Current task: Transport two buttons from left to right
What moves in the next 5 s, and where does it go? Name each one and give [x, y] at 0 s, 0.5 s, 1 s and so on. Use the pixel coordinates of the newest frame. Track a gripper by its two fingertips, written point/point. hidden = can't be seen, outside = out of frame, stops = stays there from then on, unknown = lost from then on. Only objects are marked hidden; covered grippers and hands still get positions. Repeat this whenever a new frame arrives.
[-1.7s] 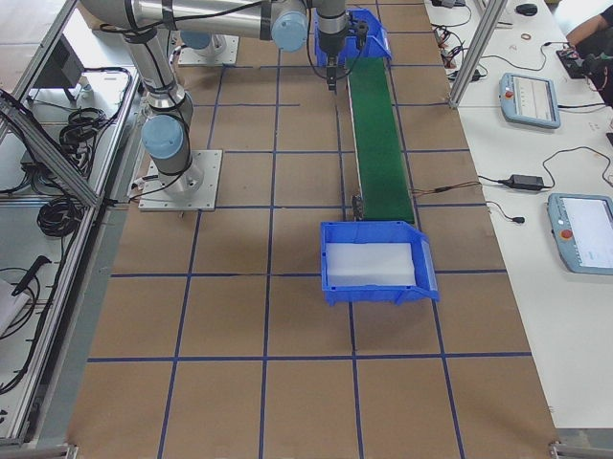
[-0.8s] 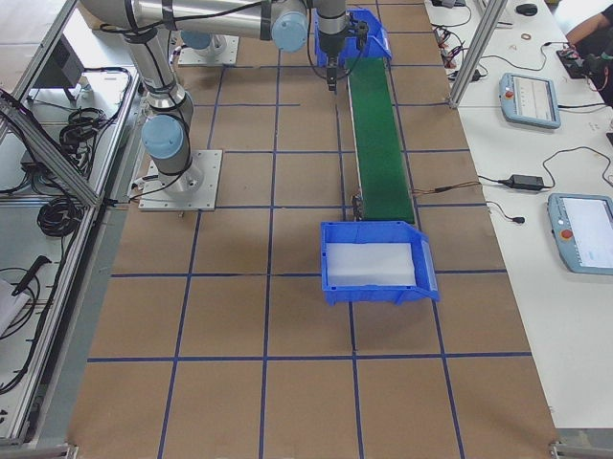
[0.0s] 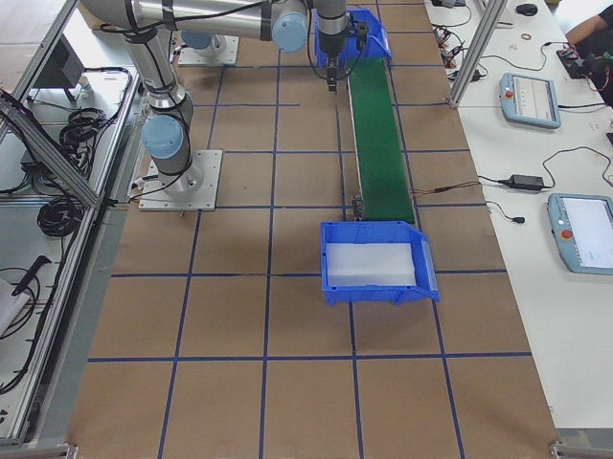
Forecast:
right gripper: outside outside [343, 33]/[343, 28] [345, 35]/[345, 31] [346, 38]/[346, 33] [347, 38]/[347, 34] [347, 32]/[347, 28] [354, 29]/[354, 25] [364, 28]/[364, 23] [368, 44]/[368, 40] [368, 59]/[368, 53]

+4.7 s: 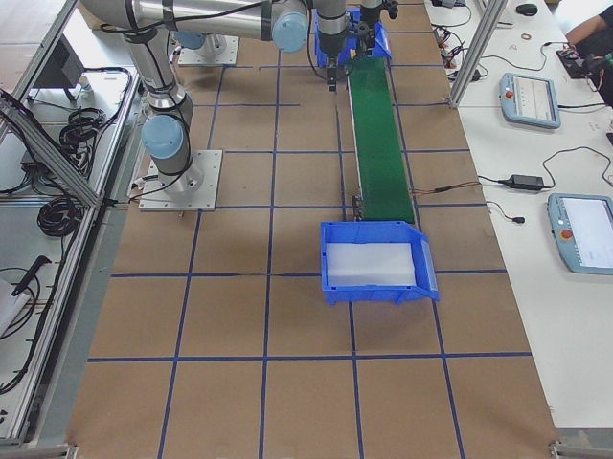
yellow push button: [362, 54] [362, 58] [363, 63] [363, 68] [363, 70] [363, 73] [364, 75] [364, 78] [365, 80] stops
right gripper: [368, 55]/[368, 51] [368, 61]/[368, 55] [369, 66]/[369, 60] [369, 71]/[369, 64] outside outside outside outside [362, 30]/[362, 25] [360, 42]/[360, 37] [359, 40]/[359, 36]

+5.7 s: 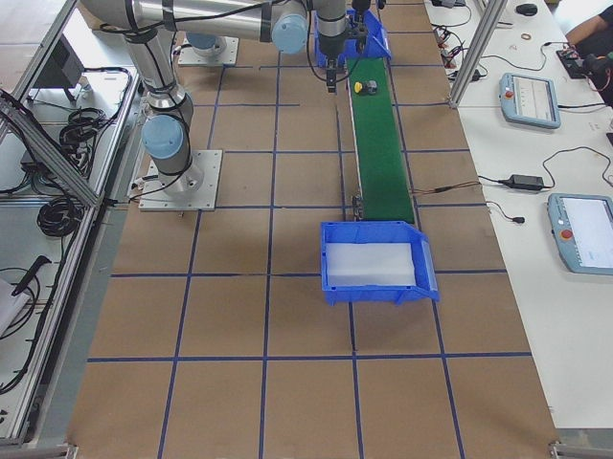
yellow push button: [366, 87] [366, 90] [366, 93] [367, 95] [367, 98] [367, 100] [368, 102] [368, 104] [369, 107] [369, 109] [369, 112]
right gripper: [358, 37]/[358, 33] [347, 30]/[347, 26] [346, 20]/[346, 17] [352, 25]/[352, 21] [362, 46]/[362, 41] [369, 61]/[369, 56] [371, 64]/[371, 59] [370, 60]/[370, 55] [366, 50]/[366, 45] [355, 22]/[355, 17] outside

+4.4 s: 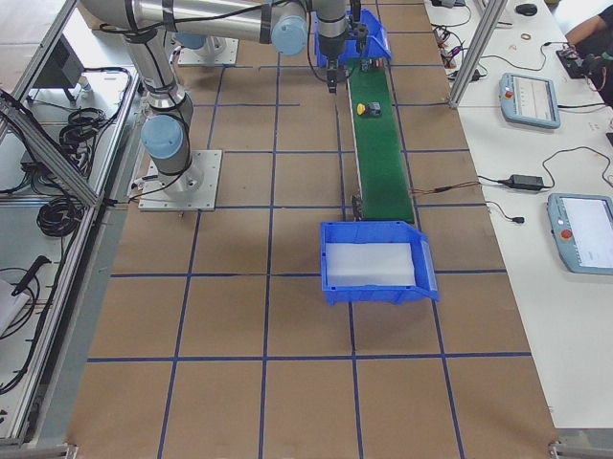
yellow push button: [369, 109] [369, 112] [369, 115] [370, 117] [370, 120] [371, 122] [372, 125] [372, 128] [372, 131] [373, 134] [373, 137]
red push button: [372, 65] [372, 67] [372, 69] [373, 72] [373, 74] [373, 76] [374, 78] [374, 81] [374, 83] hidden hidden
left gripper: [332, 93]/[331, 88] [333, 93]/[332, 89] [333, 94]/[332, 89] [333, 95]/[332, 90] [333, 95]/[332, 90] [333, 95]/[332, 91] [332, 96]/[332, 91] [332, 95]/[332, 90] [332, 95]/[332, 90] [343, 107]/[342, 102] [359, 126]/[358, 120]

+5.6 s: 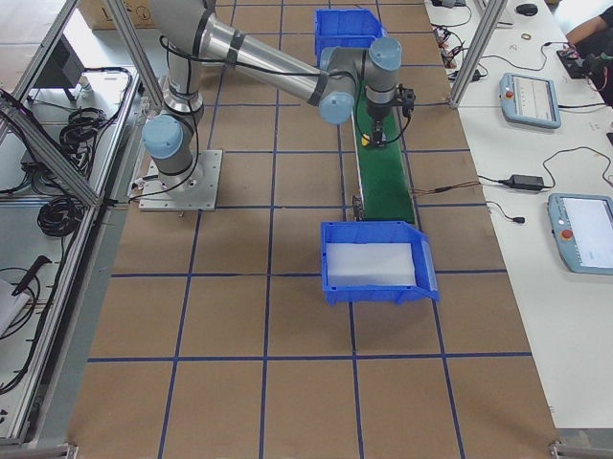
yellow push button: [374, 140] [374, 143] [375, 146] [375, 145] [376, 148] [383, 183] [390, 217] [390, 240] [384, 256] [378, 265] [377, 267]
left gripper: [377, 146]/[376, 140] [385, 155]/[385, 148] [382, 153]/[382, 146] [379, 151]/[379, 144] [378, 153]/[378, 147] [385, 187]/[385, 181] [393, 222]/[392, 215] [393, 245]/[392, 239] [390, 262]/[387, 255] [386, 272]/[382, 263] [390, 269]/[386, 260]

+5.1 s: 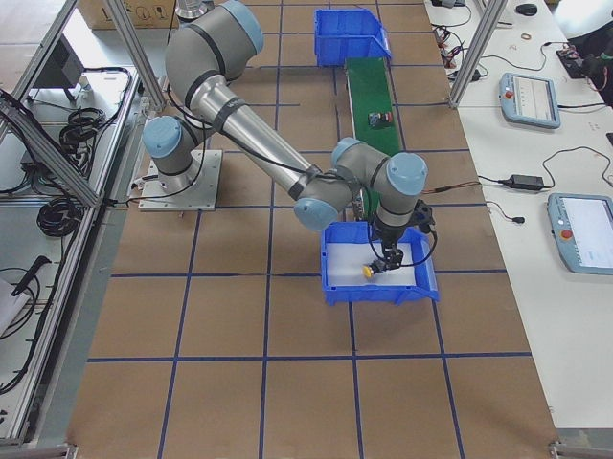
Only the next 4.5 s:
red push button: [380, 119] hidden hidden hidden [382, 130] [382, 132] [382, 133] [381, 144] [382, 168] [393, 218]
left gripper: [392, 268]/[388, 258] [380, 222]/[379, 212] [375, 187]/[375, 178] [374, 161]/[374, 153] [374, 137]/[374, 130] [377, 137]/[377, 131] [381, 138]/[381, 132] [381, 148]/[381, 142] [382, 173]/[382, 167] [394, 223]/[393, 216]

